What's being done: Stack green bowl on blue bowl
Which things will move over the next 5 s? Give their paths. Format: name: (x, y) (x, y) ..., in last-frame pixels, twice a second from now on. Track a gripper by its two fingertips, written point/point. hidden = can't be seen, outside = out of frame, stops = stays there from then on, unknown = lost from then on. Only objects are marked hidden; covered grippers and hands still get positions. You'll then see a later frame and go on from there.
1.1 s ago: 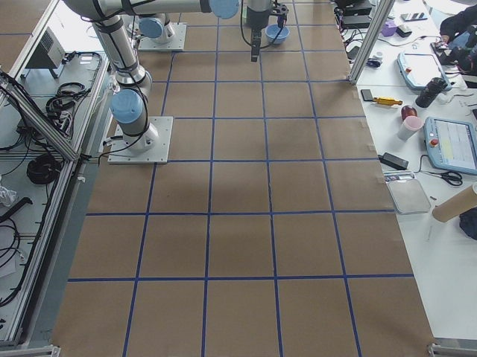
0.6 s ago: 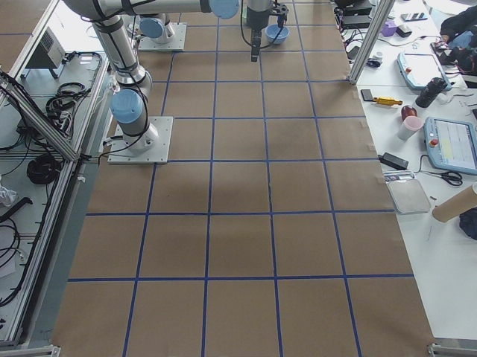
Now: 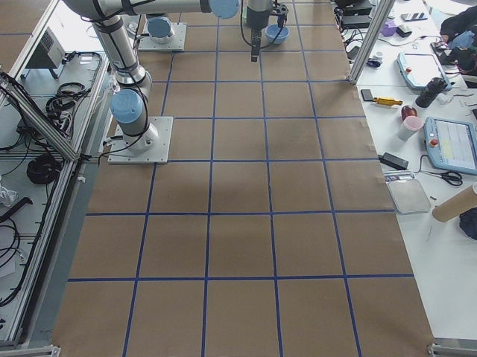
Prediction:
green bowl: hidden hidden hidden hidden hidden hidden hidden (279, 11) (280, 17) (279, 21) (278, 24)
right gripper: outside outside outside outside outside outside outside (278, 8)/(278, 5) (279, 14)/(279, 11) (278, 18)/(278, 15) (278, 21)/(278, 18)

